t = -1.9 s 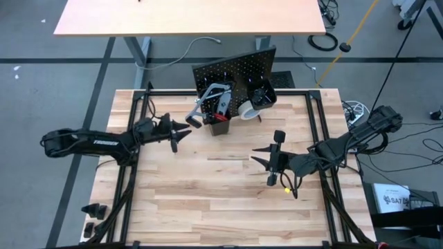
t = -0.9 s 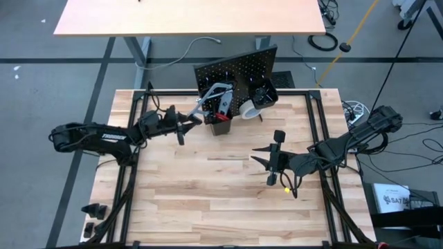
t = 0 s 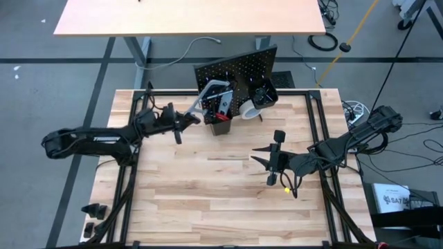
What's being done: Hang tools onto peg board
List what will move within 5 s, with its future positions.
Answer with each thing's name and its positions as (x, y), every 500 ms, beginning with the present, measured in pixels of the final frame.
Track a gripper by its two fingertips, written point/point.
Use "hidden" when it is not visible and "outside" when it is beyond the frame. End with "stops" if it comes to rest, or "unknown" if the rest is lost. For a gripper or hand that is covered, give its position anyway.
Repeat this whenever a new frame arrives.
silver hacksaw with black handle: (206, 100) (206, 89) (210, 88) (214, 88) (217, 88) (218, 90) (216, 92) (216, 92) (217, 91) stops
robot's left gripper: (195, 117)/(196, 120) (189, 107)/(190, 110) (193, 103)/(193, 106) (194, 99)/(194, 102) (193, 99)/(194, 102) (192, 101)/(193, 104) (192, 102)/(192, 105) (190, 100)/(191, 103) (191, 102)/(192, 105) (194, 98)/(195, 100) (197, 100)/(198, 103)

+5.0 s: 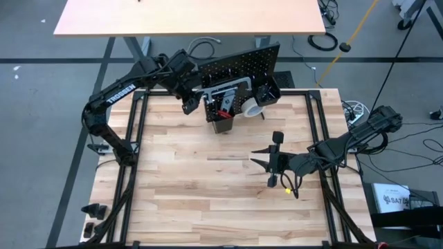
robot's left gripper: (197, 100)/(198, 103) (196, 100)/(198, 103) (195, 97)/(198, 106) (190, 96)/(193, 105) (170, 97)/(173, 106) (172, 115)/(173, 126) stops
robot's right gripper: (251, 158)/(252, 152) (251, 158)/(252, 153) (251, 158)/(252, 153) (251, 158)/(252, 153) (252, 152)/(254, 146) (289, 137)/(291, 135) (289, 120)/(289, 120) (285, 117)/(285, 117) (276, 117)/(276, 117) (269, 114)/(269, 114) (264, 117)/(264, 117)

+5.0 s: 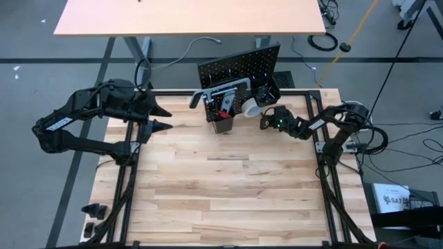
silver hacksaw with black handle: (219, 91) (217, 91) (211, 93) (208, 94) stops
black pegboard with bins: (238, 82) (236, 83) (233, 86) (230, 89) stops
robot's left gripper: (172, 115)/(173, 126) (172, 115)/(173, 126) (172, 115)/(173, 126) (172, 115)/(173, 126) (174, 114)/(174, 125) (178, 116)/(177, 129) (189, 130)/(189, 142) (187, 141)/(187, 151) (187, 144)/(187, 154) stops
robot's right gripper: (264, 117)/(264, 117) (261, 121)/(261, 121) (259, 128)/(259, 128) (256, 133)/(256, 133) (266, 134)/(266, 134) (263, 138)/(263, 138) (263, 156)/(263, 156) (268, 164)/(268, 164) stops

